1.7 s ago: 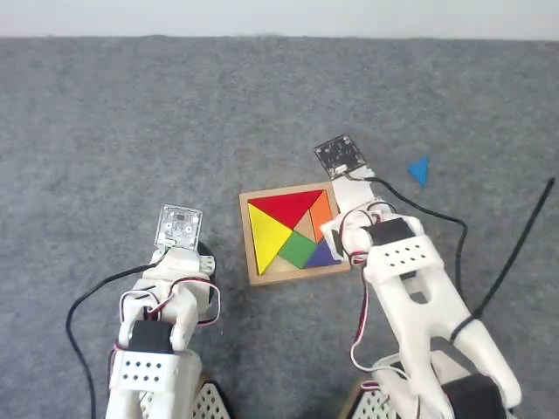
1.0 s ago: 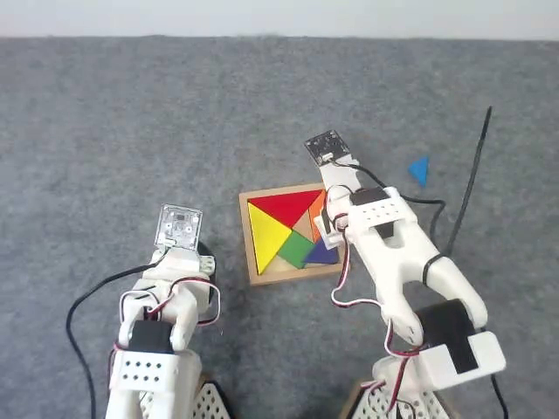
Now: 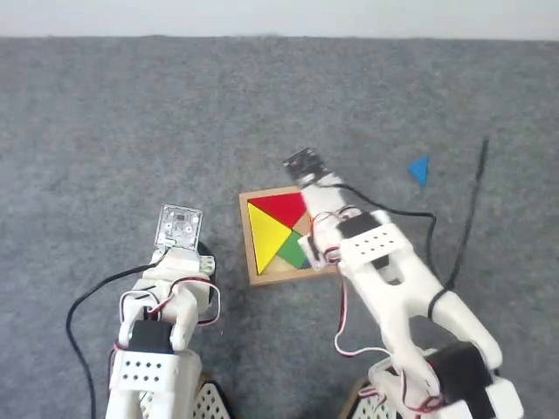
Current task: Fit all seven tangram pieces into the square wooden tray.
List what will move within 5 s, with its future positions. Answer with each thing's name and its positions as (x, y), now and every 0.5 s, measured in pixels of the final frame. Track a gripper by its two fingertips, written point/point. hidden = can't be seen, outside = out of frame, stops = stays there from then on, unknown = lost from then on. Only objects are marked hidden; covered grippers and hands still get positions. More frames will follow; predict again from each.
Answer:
right gripper: (320, 253)/(327, 250) (327, 250)/(334, 246) (331, 248)/(338, 244) (331, 248)/(338, 244) (331, 248)/(338, 244) (342, 242)/(350, 239) (392, 213)/(400, 211) (408, 191)/(420, 189) (414, 175)/(430, 173) (413, 172)/(432, 167) (412, 170)/(434, 163)

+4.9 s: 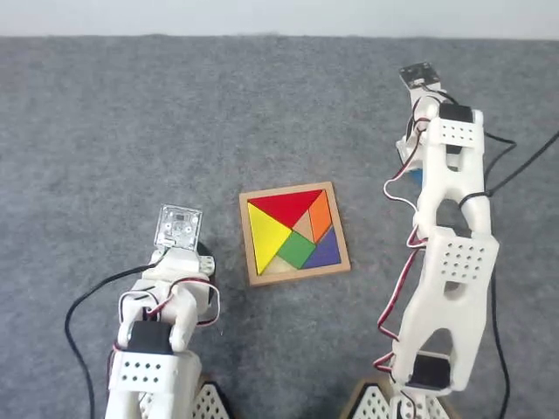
small blue triangle: (420, 170) hidden hidden (420, 170) (420, 170) hidden (421, 170) (406, 174) (381, 181) (353, 203) (310, 248)
right gripper: (412, 170)/(434, 163) (410, 168)/(433, 164) (407, 167)/(431, 165) (411, 167)/(435, 166) (408, 176)/(433, 175) (404, 168)/(429, 173) (408, 167)/(429, 173) (395, 170)/(414, 177) (369, 177)/(390, 184) (341, 201)/(362, 205) (298, 247)/(319, 248)

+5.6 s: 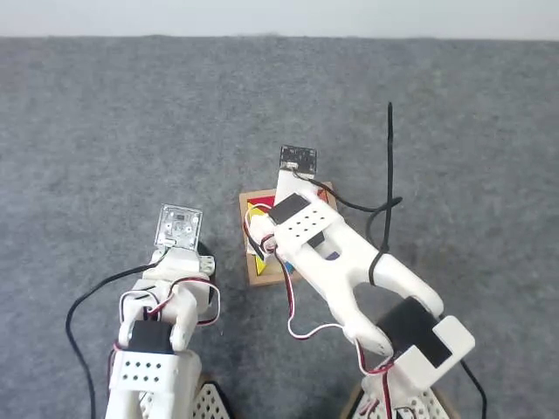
right gripper: (280, 258)/(301, 262) (280, 258)/(300, 257) (283, 261)/(300, 248) (279, 264)/(297, 251) (279, 266)/(298, 252) (288, 259)/(302, 249) (291, 265)/(301, 258) (287, 272)/(295, 266) (281, 274)/(288, 268) (274, 276)/(280, 270) (271, 274)/(277, 268)

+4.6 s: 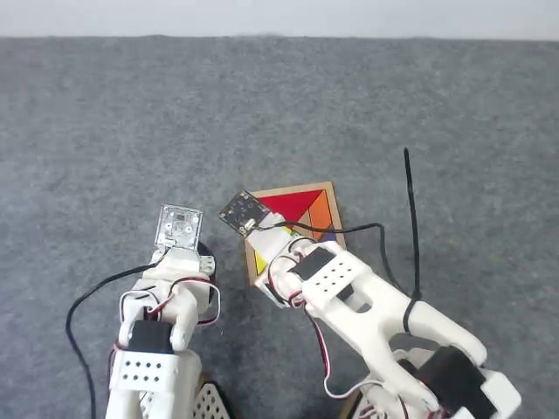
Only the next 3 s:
right gripper: (273, 276)/(279, 270) (271, 273)/(277, 267) (308, 246)/(315, 242) (368, 245)/(376, 243) (374, 250)/(382, 247) (375, 257)/(383, 254) (371, 265)/(379, 262)

